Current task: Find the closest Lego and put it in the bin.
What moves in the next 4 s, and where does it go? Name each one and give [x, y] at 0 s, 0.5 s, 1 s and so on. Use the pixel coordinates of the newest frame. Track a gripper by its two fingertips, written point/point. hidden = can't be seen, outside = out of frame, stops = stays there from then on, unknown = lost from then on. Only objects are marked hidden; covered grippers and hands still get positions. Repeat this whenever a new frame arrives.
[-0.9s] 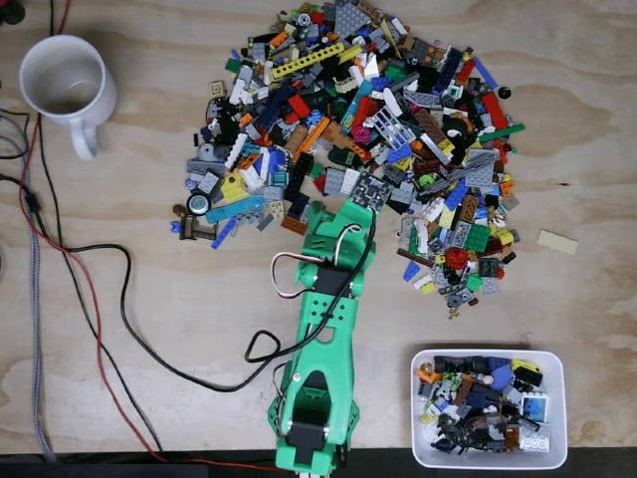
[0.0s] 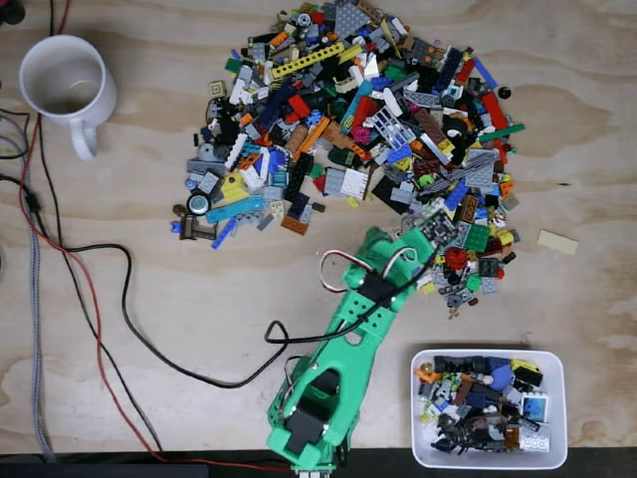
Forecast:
gripper: [392, 269]/[380, 250] [396, 290]/[388, 273] [411, 294]/[406, 278] [403, 294]/[400, 280] [409, 285]/[408, 278] [400, 285]/[399, 279] [450, 293]/[449, 286] [484, 395]/[485, 387] [500, 344]/[497, 321]

